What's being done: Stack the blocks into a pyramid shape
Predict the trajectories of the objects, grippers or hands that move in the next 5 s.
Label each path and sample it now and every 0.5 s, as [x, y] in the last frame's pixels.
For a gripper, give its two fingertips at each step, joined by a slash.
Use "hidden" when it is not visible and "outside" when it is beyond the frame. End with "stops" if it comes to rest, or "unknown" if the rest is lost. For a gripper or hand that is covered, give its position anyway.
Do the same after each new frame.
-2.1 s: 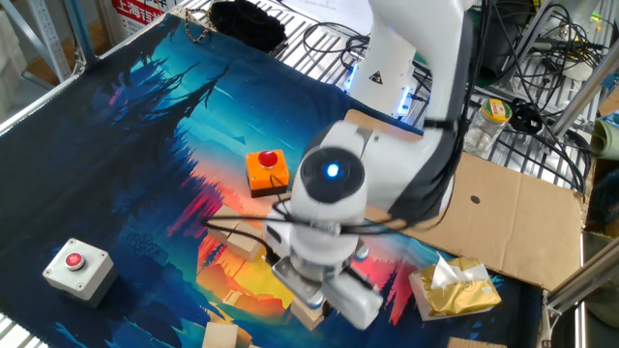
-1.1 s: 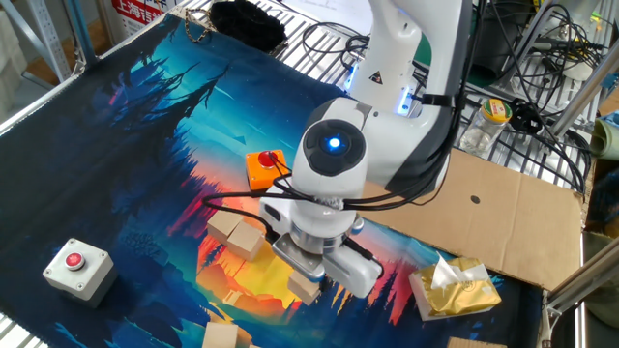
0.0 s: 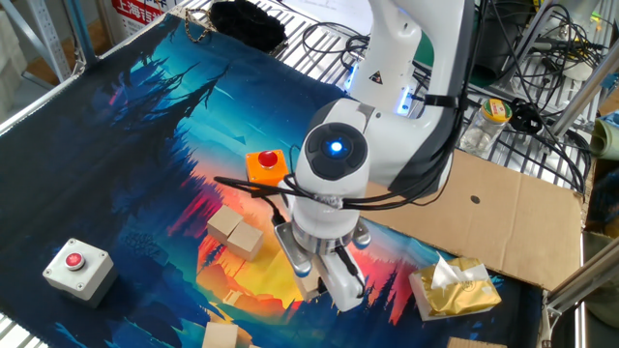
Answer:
wooden cube: [309, 283] [312, 279] [312, 271] [301, 261] [280, 246] [273, 241] [269, 238] [269, 239] [272, 240] [271, 245] [269, 248]
gripper: [308, 265]/[321, 286] [311, 264]/[319, 287] [311, 258]/[315, 281] [299, 244]/[300, 267] [286, 232]/[282, 253] [280, 227]/[272, 246] [277, 226]/[263, 242] [278, 229]/[261, 242] [281, 230]/[266, 245] [279, 234]/[264, 250] [278, 235]/[264, 252]

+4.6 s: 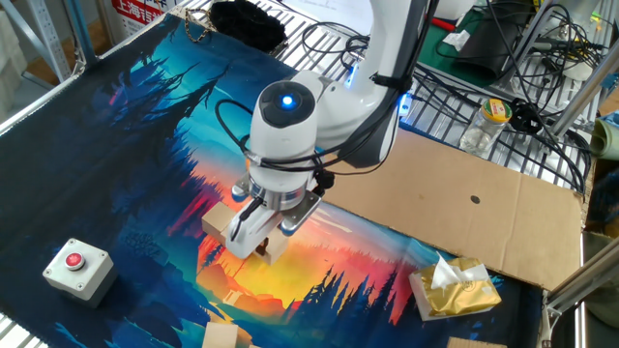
gripper: [279, 234]/[264, 250] [278, 235]/[264, 252] [275, 240]/[261, 257] [271, 242]/[258, 259] [269, 241]/[256, 258] [268, 240]/[256, 258] [268, 240]/[256, 258] [268, 239]/[256, 257] [268, 239]/[256, 257] [268, 239]/[256, 257] [277, 231]/[256, 266]

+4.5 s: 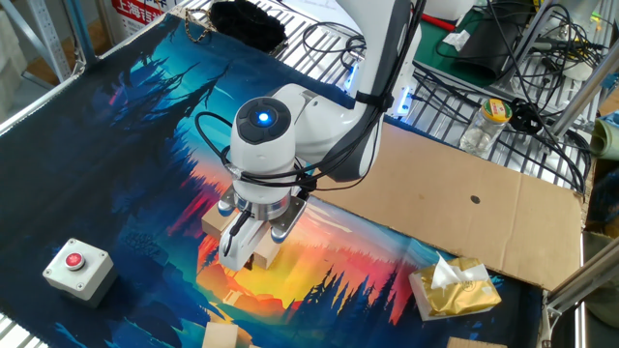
gripper: [268, 239]/[256, 257] [275, 231]/[254, 266] [288, 229]/[276, 269] [308, 231]/[306, 274] [316, 229]/[319, 272] [316, 229]/[319, 272] [316, 229]/[319, 272] [322, 245]/[322, 245] [324, 246]/[324, 246] [324, 247]/[324, 247] [328, 251]/[328, 251]

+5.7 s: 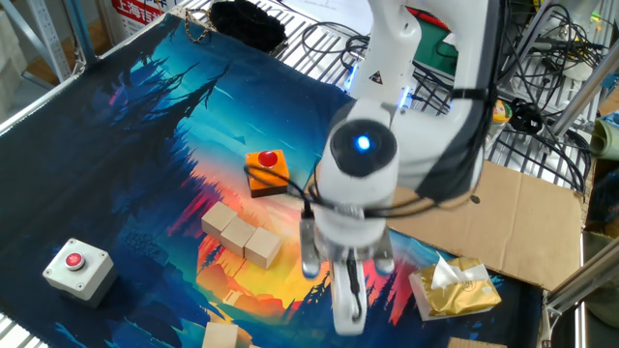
gripper: [335, 286]/[335, 286] [339, 316]/[339, 316] [337, 325]/[337, 325] [335, 326]/[335, 326] [336, 327]/[336, 327] [337, 327]/[337, 327] [335, 330]/[335, 330] [335, 344]/[335, 344] outside outside outside

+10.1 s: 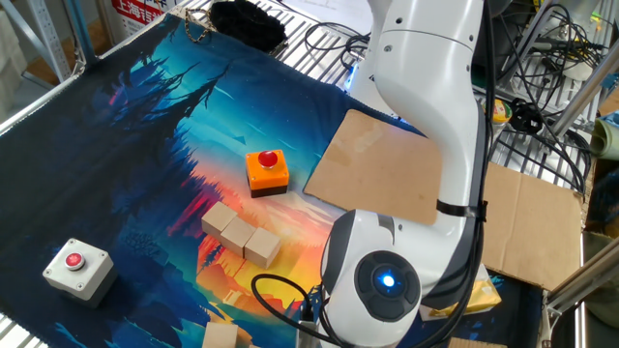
wooden cube: hidden hidden hidden hidden hidden hidden [336, 338] [338, 325] [338, 319] [338, 313] [338, 311]
gripper: outside outside outside outside outside [333, 338]/outside [336, 324]/outside [336, 306]/[358, 326] [336, 303]/[357, 323] [338, 294]/[356, 316] [333, 289]/[353, 310]

